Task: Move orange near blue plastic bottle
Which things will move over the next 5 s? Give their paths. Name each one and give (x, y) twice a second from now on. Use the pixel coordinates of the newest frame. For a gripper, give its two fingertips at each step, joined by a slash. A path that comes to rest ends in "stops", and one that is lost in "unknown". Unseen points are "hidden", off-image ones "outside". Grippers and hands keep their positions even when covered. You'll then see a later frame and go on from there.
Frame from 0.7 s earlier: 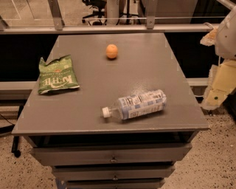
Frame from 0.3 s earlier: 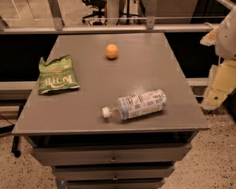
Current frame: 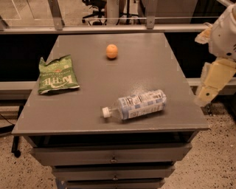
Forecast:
robot gripper: (197, 102)/(196, 40) (165, 87)/(171, 35) (145, 77)/(156, 32) (129, 71)/(144, 32) (112, 67)/(131, 32) (107, 67)/(126, 35) (102, 66)/(121, 38) (100, 65)/(116, 41) (102, 60)/(111, 46) (103, 57)/(108, 49) (105, 54)/(110, 46)

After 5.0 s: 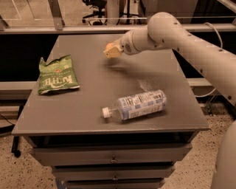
orange: (111, 50) (117, 48) (129, 54) (145, 61) (160, 64) (158, 69) (155, 73) (147, 77) (143, 79) (143, 79) (141, 83)
robot gripper: (105, 54)/(110, 46) (111, 52)/(116, 44) (123, 57)/(128, 49) (138, 64)/(143, 56) (153, 68)/(159, 59) (151, 72)/(156, 64) (148, 77)/(154, 68) (140, 80)/(146, 71) (136, 82)/(142, 73) (136, 82)/(142, 73) (133, 87)/(148, 70)

